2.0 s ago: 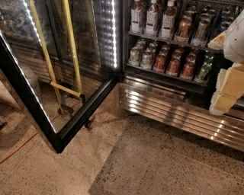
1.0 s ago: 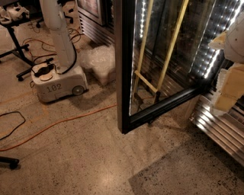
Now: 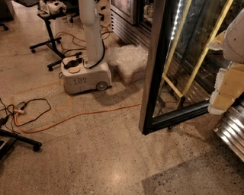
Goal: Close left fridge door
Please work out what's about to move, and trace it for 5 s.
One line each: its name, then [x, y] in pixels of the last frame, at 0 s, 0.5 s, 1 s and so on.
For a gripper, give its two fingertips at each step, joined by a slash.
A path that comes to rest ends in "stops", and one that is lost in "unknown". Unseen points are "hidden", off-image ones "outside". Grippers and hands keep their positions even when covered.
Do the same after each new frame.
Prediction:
robot gripper: [207, 46]/[213, 112] [196, 55]/[206, 122] [181, 70]/[198, 139] [173, 82]/[181, 154] [163, 90]/[167, 158] [149, 99]/[157, 165] [132, 105]/[140, 173] [123, 104]/[129, 172] [116, 101]/[120, 167] [110, 97]/[112, 162] [112, 95]/[109, 158]

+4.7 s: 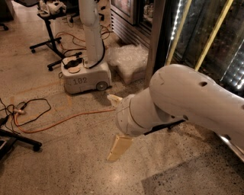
robot gripper: [108, 96]/[109, 161] [114, 94]/[108, 157] [120, 92]/[108, 154] [124, 93]/[110, 156] [143, 95]/[124, 158] [148, 95]/[126, 157] [153, 94]/[128, 154] [154, 94]/[128, 153] [158, 97]/[124, 149] [163, 100]/[121, 144] [164, 101]/[119, 143]

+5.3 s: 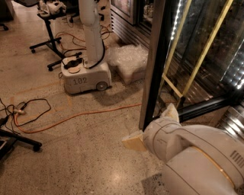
robot gripper: [171, 104]/[123, 142] [177, 106]/[127, 137] [173, 108]/[129, 134] [161, 109]/[126, 126] [150, 110]/[123, 119] [141, 111]/[121, 113] [136, 110]/[122, 113] [131, 106]/[122, 107] [125, 99]/[119, 99] [124, 96]/[120, 95] [125, 93]/[122, 93]

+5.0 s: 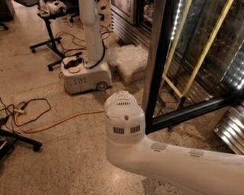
robot gripper: [125, 93]/[122, 93] [121, 89]/[119, 87] [118, 88]/[116, 85] [118, 87]/[115, 83] [122, 84]/[119, 78] [124, 83]/[122, 77] [124, 82]/[122, 77] [124, 80]/[123, 75] [124, 79]/[123, 74] [123, 74]/[123, 70] [128, 67]/[128, 63]

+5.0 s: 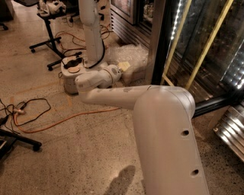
glass fridge door with steel frame: [193, 59] [193, 59] [193, 59] [193, 59] [180, 57] [158, 54] [147, 56] [144, 58] [145, 56] [144, 56] [147, 55]
robot gripper: [128, 67]/[128, 63] [131, 65]/[131, 60] [134, 62]/[134, 58] [135, 60]/[136, 55] [135, 58]/[136, 53] [136, 56]/[136, 51] [135, 56]/[135, 51] [134, 56]/[134, 51] [134, 56]/[134, 51] [134, 54]/[134, 50] [136, 50]/[136, 45]

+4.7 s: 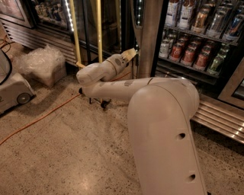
glass fridge door with steel frame: [146, 56] [148, 55] [149, 54] [150, 48] [152, 43] [153, 43] [153, 43] [143, 44] [140, 45] [140, 45] [142, 44]
robot gripper: [135, 54]/[135, 50] [136, 47]/[136, 43] [136, 41]/[136, 37] [139, 39]/[139, 35] [141, 38]/[141, 34] [157, 34]/[158, 30] [175, 35]/[176, 32] [176, 32]/[178, 28] [177, 30]/[178, 26] [179, 29]/[181, 25] [184, 28]/[185, 24]

